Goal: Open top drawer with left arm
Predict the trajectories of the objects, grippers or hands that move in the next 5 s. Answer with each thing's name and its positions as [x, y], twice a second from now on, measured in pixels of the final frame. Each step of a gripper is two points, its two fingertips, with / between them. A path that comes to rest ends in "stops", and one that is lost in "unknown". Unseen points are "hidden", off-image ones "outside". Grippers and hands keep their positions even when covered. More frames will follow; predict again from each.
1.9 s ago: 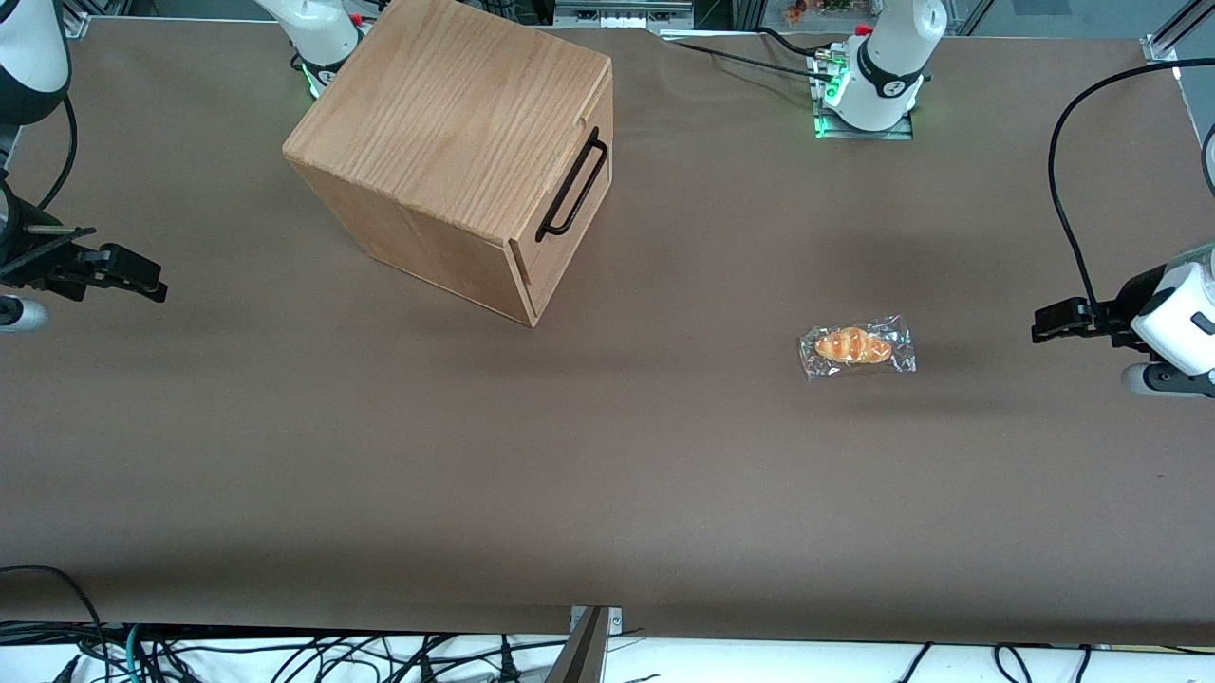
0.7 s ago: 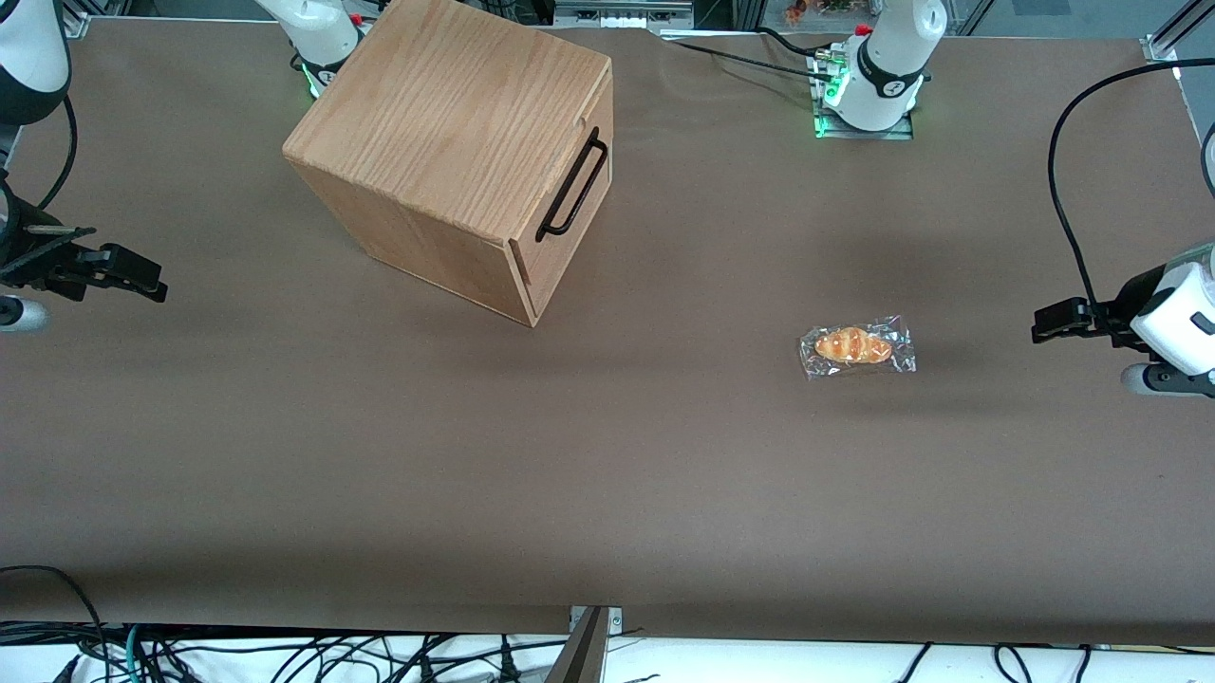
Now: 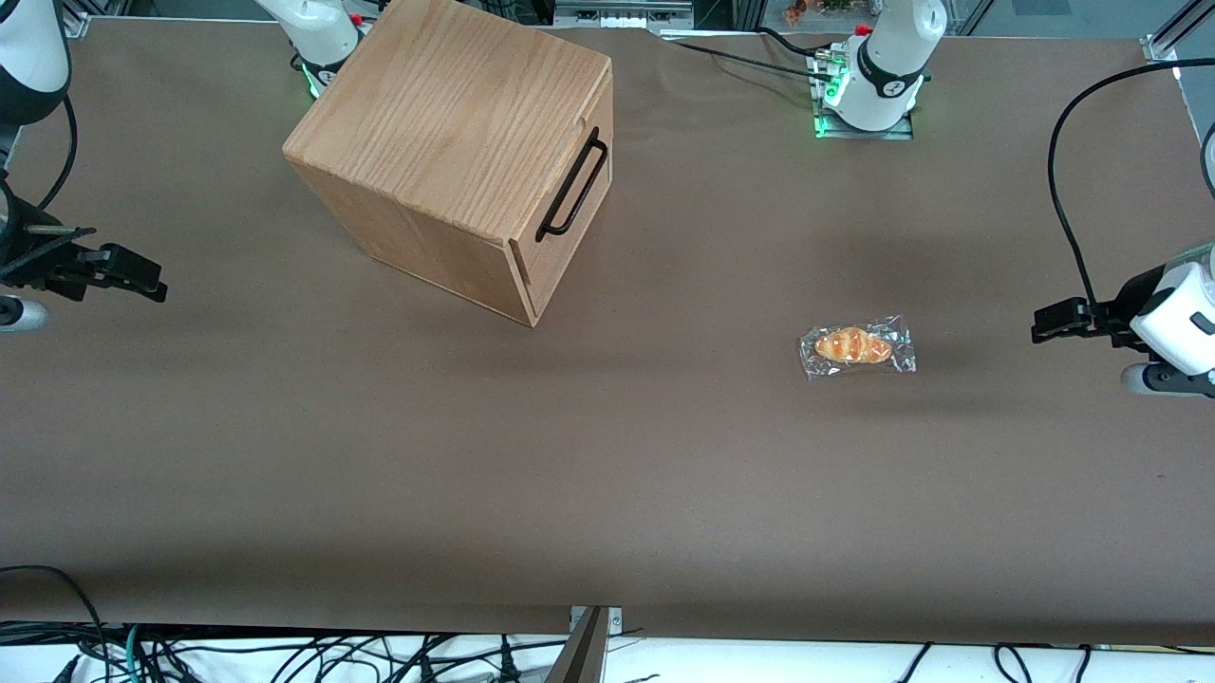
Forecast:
gripper: [1038, 335]/[1112, 338] [1037, 335]/[1111, 338] [967, 327]/[1039, 340] [854, 301]/[919, 322] [762, 271]/[826, 288] [670, 243]/[732, 258] [613, 221]/[673, 237] [596, 218]/[653, 235] [582, 204]/[638, 223] [580, 200]/[635, 220] [569, 189]/[623, 211]

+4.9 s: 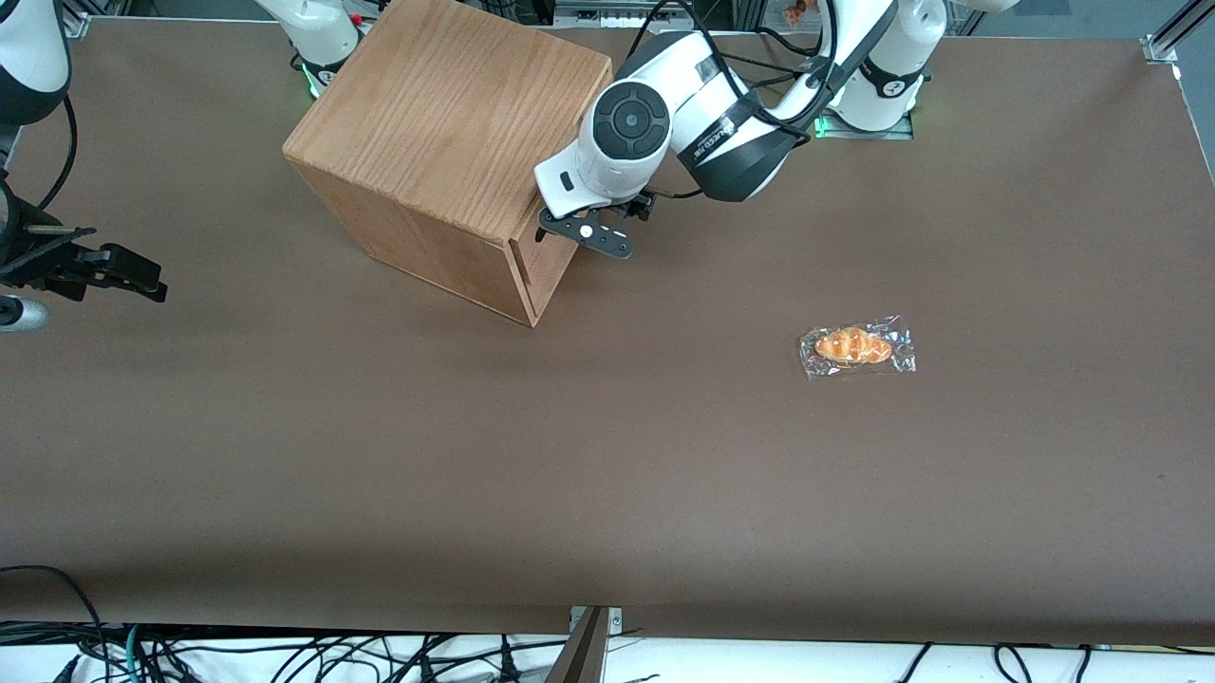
wooden top drawer with black handle: [482, 142] [482, 142] [482, 142] [482, 142] [491, 146] [503, 151] [515, 156] [527, 161] [539, 166] [551, 172] [558, 175]
gripper: [570, 188]/[623, 210] [569, 190]/[623, 212] [573, 196]/[625, 219] [573, 198]/[625, 222] [584, 208]/[635, 232] [588, 212]/[640, 236] [603, 223]/[655, 246] [614, 228]/[667, 250] [624, 232]/[676, 254] [638, 239]/[690, 261] [642, 242]/[695, 264]

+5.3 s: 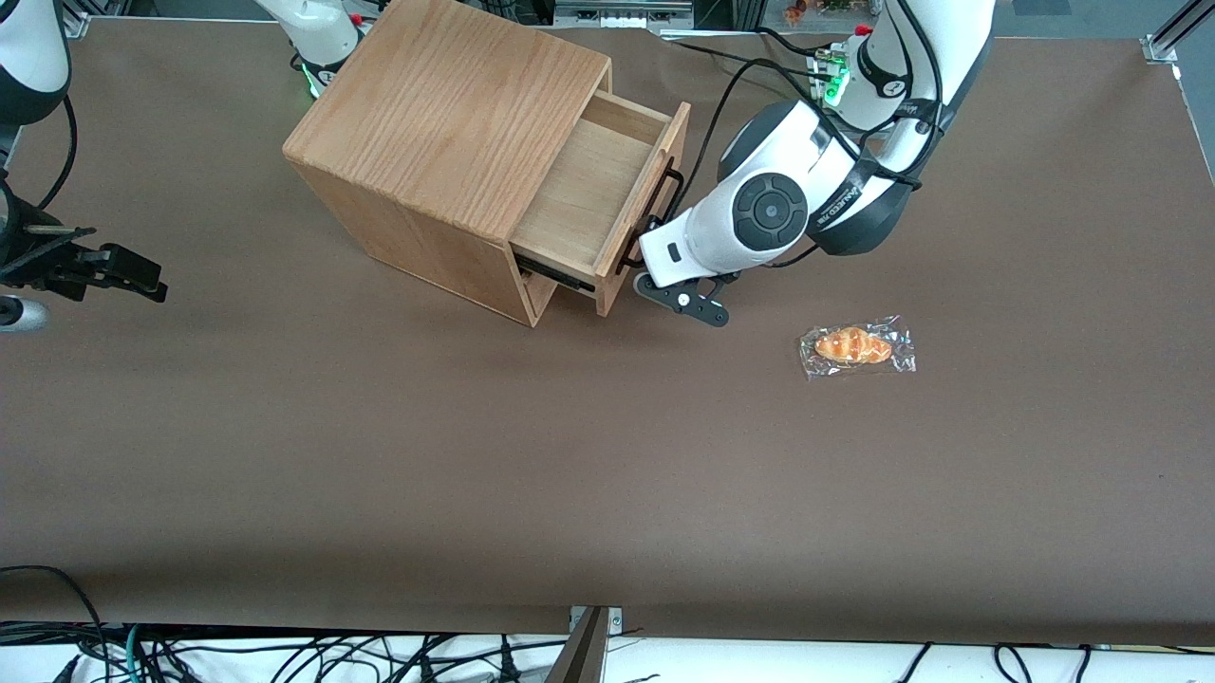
wooden top drawer with black handle: [562, 176] [567, 178] [573, 180] [581, 183] stops
gripper: [649, 244]/[701, 269] [652, 245]/[704, 269] [662, 247]/[715, 270] [669, 249]/[722, 271] [676, 251]/[730, 273] [688, 243]/[742, 266] [755, 263]/[815, 278] [895, 301]/[963, 304] [979, 329]/[1049, 330] [1014, 345]/[1086, 349] [1012, 346]/[1083, 352]

